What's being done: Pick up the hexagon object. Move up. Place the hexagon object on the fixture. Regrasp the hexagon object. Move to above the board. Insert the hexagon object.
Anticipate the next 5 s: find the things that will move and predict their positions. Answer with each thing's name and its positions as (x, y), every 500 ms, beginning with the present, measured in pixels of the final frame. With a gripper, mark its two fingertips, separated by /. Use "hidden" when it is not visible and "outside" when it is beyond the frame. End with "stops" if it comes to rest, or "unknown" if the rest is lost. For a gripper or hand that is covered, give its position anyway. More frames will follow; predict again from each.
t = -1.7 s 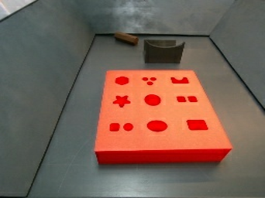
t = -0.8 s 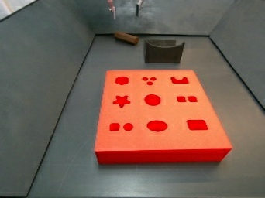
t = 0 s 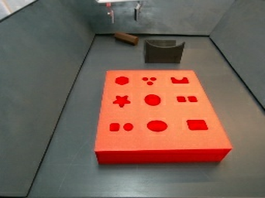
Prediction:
brown hexagonal peg: (126, 38) (127, 38) (127, 38) (128, 38) (128, 38) (128, 35) (128, 29) (128, 17) hidden (140, 0) (148, 5)
gripper: (135, 21)/(115, 23) (133, 26)/(113, 29) (139, 36)/(122, 40) (135, 42)/(125, 45) (135, 41)/(127, 43) (135, 41)/(128, 43) (135, 33)/(128, 35) (136, 22)/(128, 24) (136, 5)/(128, 7) outside/(131, 0) (155, 9)/(142, 11)

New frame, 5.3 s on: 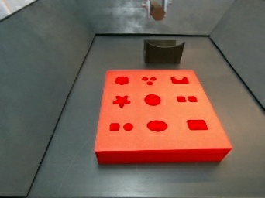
brown hexagonal peg: (157, 10) (164, 10) (167, 3) (166, 5) (165, 15) (163, 36) (163, 44) stops
gripper: (165, 17)/(151, 19) (173, 15)/(159, 17) (175, 6)/(162, 7) (176, 6)/(163, 6) (174, 18)/(161, 18) (171, 41)/(160, 40) (171, 48)/(160, 48) (179, 43)/(155, 42) (184, 23)/(157, 22) (189, 7)/(159, 5) (190, 2)/outside

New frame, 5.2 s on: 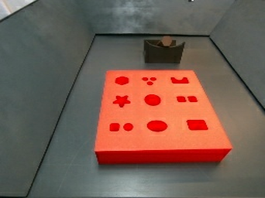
brown hexagonal peg: (163, 45) (163, 45) (163, 45) (163, 45) (163, 45) (163, 45) (163, 45) hidden hidden hidden (165, 13)
gripper: (190, 2)/outside (189, 2)/outside outside outside outside (182, 1)/outside (176, 22)/(150, 21) (174, 37)/(150, 38) (175, 44)/(151, 45) (169, 41)/(158, 41) (171, 21)/(160, 19)

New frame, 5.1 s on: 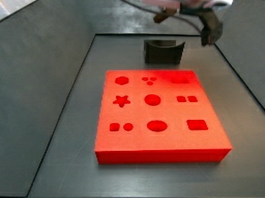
brown hexagonal peg: (165, 13) hidden hidden hidden hidden hidden (122, 2) (118, 12) (120, 30) (121, 48) (122, 60)
gripper: (171, 16)/(160, 14) outside outside outside outside outside outside (127, 4)/outside (133, 29)/(116, 25) (133, 48)/(117, 44) (132, 58)/(117, 54)

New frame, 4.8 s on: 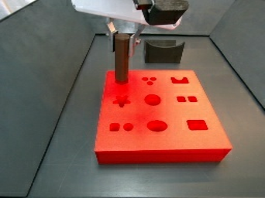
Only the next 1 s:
brown hexagonal peg: (122, 58) (123, 62) (126, 73)
red board with shaped holes: (158, 113) (159, 113) (165, 118)
gripper: (132, 55)/(117, 51) (134, 58)/(118, 55) (136, 70)/(121, 67)

